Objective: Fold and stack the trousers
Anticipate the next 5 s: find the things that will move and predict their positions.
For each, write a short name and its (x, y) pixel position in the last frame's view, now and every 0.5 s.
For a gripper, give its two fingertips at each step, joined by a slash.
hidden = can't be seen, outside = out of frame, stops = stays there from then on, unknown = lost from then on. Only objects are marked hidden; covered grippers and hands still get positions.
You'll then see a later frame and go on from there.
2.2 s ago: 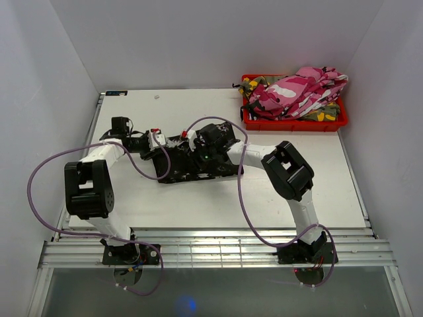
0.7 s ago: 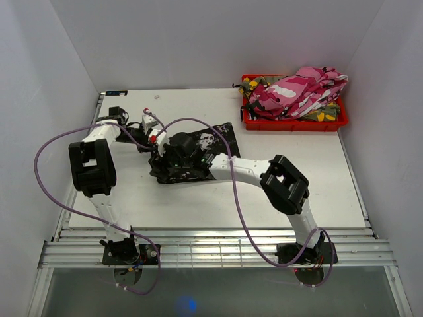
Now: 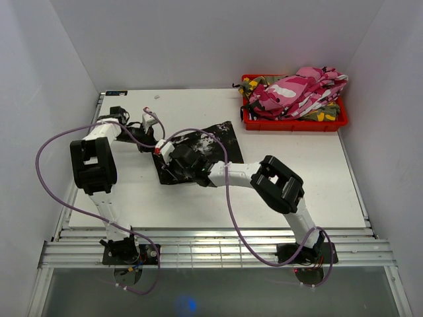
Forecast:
robot's left gripper: (161, 148)/(161, 149) (139, 130)/(145, 138) (141, 140)/(148, 152) (153, 154)/(156, 159) (158, 155)/(160, 158) (158, 147)/(158, 147) (158, 139)/(159, 141) (130, 116)/(132, 120) (146, 159)/(148, 160) (164, 165)/(165, 164) (161, 154)/(168, 150)
robot's right gripper: (168, 169)/(168, 169) (173, 172)/(173, 171) (174, 172)/(174, 172) (173, 172)/(173, 172) (172, 172)/(173, 172) (175, 168)/(176, 168) (176, 165)/(176, 165) (175, 177)/(175, 177) stops

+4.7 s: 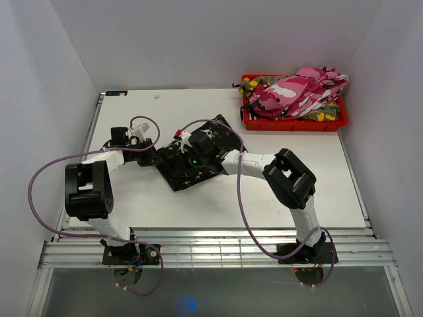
black and white patterned trousers: (200, 154) (199, 153) (198, 153) (199, 153) (200, 153) (200, 154) (200, 157) (201, 157) (198, 157) (184, 157) (182, 157)
robot's left gripper: (163, 161)/(165, 161) (162, 151)/(167, 147) (144, 134)/(152, 129) (150, 161)/(160, 152) (168, 161)/(173, 154) (163, 150)/(168, 145) (145, 133)/(152, 130) (151, 142)/(159, 143) (164, 165)/(166, 164) (145, 134)/(157, 136) (182, 151)/(198, 156)
robot's right gripper: (174, 175)/(174, 175) (174, 174)/(175, 174) (174, 172)/(174, 172) (174, 173)/(174, 173) (173, 174)/(174, 174) (176, 172)/(176, 172) (170, 181)/(178, 176) (188, 149)/(197, 141) (225, 160)/(232, 154) (210, 179)/(217, 170) (231, 138)/(245, 130)

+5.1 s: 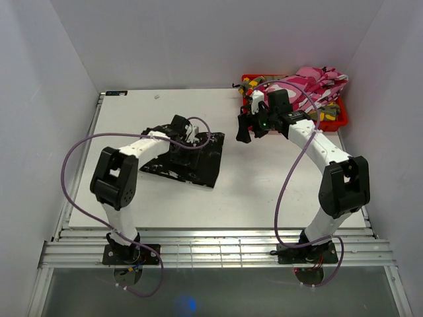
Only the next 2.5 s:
black and white patterned trousers: (183, 157) (163, 131) (137, 114) (134, 105) stops
robot's left gripper: (178, 165)/(195, 169) (149, 137)/(165, 133) (135, 124)/(150, 116) (133, 115)/(145, 104) (136, 109)/(152, 106) (137, 132)/(155, 136)
robot's right gripper: (236, 139)/(251, 130) (244, 141)/(259, 132) (249, 142)/(264, 134) (251, 139)/(267, 130) (253, 126)/(271, 117) (272, 150)/(290, 141)

